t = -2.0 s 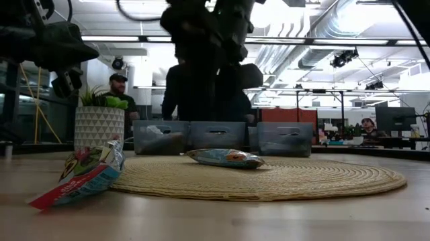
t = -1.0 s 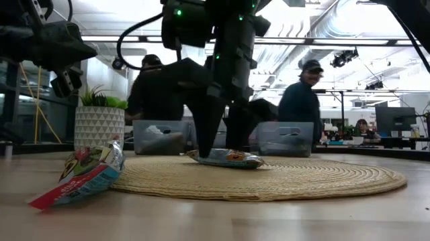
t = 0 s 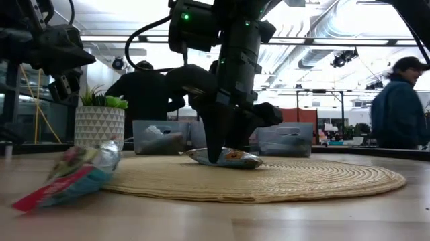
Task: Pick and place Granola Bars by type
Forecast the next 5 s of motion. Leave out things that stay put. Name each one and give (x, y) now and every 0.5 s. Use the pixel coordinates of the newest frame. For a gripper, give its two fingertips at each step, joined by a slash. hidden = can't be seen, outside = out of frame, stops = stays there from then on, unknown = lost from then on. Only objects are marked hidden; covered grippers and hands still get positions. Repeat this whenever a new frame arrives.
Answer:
blue and orange granola bar: (222, 159) (173, 154) (168, 156) (163, 158) (163, 158) (163, 158) (163, 158) (163, 158) (162, 158) (159, 159) (157, 158)
blue and red granola bar: (73, 176) (48, 175) (48, 175) (48, 175) (48, 175) (48, 175) (48, 175) (48, 175) (46, 176) (38, 177) (31, 177)
round woven placemat: (245, 177) (227, 179) (227, 179) (227, 179) (227, 179) (227, 179) (227, 179) (227, 179) (226, 179) (222, 180) (216, 181)
robot's right gripper: (219, 174)/(230, 175) (174, 122)/(184, 129) (162, 101)/(170, 108) (140, 71)/(155, 89) (124, 18)/(136, 36) (144, 109)/(158, 120) (149, 117)/(165, 125) (157, 132)/(176, 137) (152, 153)/(172, 157) (149, 169)/(165, 171) (152, 170)/(160, 171)

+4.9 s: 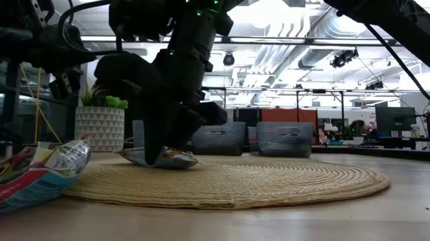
blue and orange granola bar: (159, 158) (150, 157) (134, 145) (115, 109) (129, 36) (143, 17) (156, 45) (166, 100) (176, 118) (175, 124) (169, 129)
blue and red granola bar: (34, 177) (23, 176) (17, 173) stops
round woven placemat: (219, 181) (209, 182) (200, 182) stops
robot's right gripper: (153, 171)/(163, 172) (145, 168)/(154, 169) (128, 151)/(137, 154) (101, 109)/(110, 114) (124, 18)/(129, 24) outside/(142, 3) (154, 34)/(157, 37) (155, 100)/(159, 103) (169, 116)/(172, 118) (166, 115)/(169, 117) (160, 110)/(167, 116)

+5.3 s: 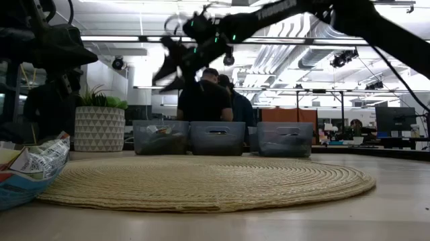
robot's left gripper: (97, 60)/(97, 58) (97, 59)/(96, 58) (97, 60)/(96, 58) (96, 61)/(95, 60) (92, 64)/(91, 63) (74, 19)/(73, 17) outside outside outside outside outside
robot's right gripper: (151, 85)/(158, 94) outside/(152, 12) outside outside outside outside outside outside outside outside outside

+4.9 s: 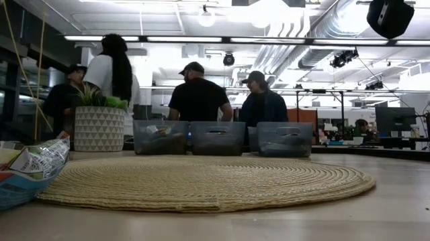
blue and red granola bar: (17, 173) (17, 173) (17, 173) (17, 173) (17, 173) (17, 173) (20, 175) (25, 179) (24, 171) (16, 151) (12, 136)
round woven placemat: (200, 182) (200, 182) (200, 182) (200, 182) (200, 182) (200, 182) (202, 183) (206, 183) (202, 184) (192, 185) (183, 186)
robot's left gripper: outside outside (77, 30)/(77, 30) (54, 75)/(56, 75) (2, 74)/(78, 81) (31, 138)/(114, 142) (8, 162)/(96, 167) (14, 219)/(113, 211) (41, 220)/(87, 217) (42, 186)/(75, 186) (28, 185)/(63, 185)

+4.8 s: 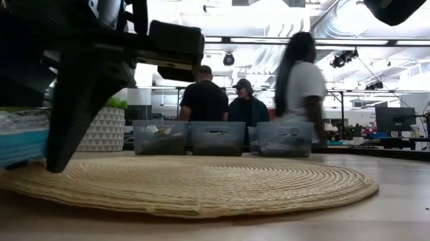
blue and red granola bar: (12, 138) (11, 134) (155, 70) hidden hidden hidden hidden (216, 46) (213, 93) (213, 111) (217, 124)
robot's left gripper: (31, 186)/(66, 185) (28, 183)/(62, 183) (163, 104)/(183, 97) outside outside outside outside (217, 49)/(221, 45) (214, 98)/(220, 96) (214, 116)/(220, 115) (222, 117)/(230, 114)

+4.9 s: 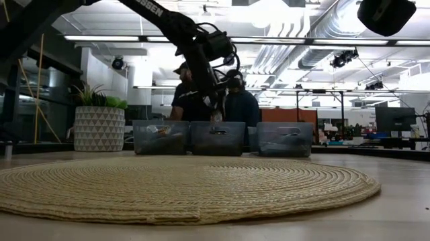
blue and red granola bar: (216, 120) (217, 133) stops
robot's left gripper: (219, 118)/(225, 116) (227, 107)/(241, 100) (221, 19)/(230, 11) outside outside (139, 30)/(139, 30) (142, 41)/(142, 41) (144, 50)/(144, 50) (142, 63)/(142, 63) (142, 73)/(142, 73) (142, 64)/(142, 64)
robot's right gripper: outside outside outside outside outside (355, 3)/(355, 3) (345, 13)/(345, 13) (330, 55)/(330, 55) (333, 84)/(333, 84) (325, 97)/(325, 97) (326, 99)/(326, 99)

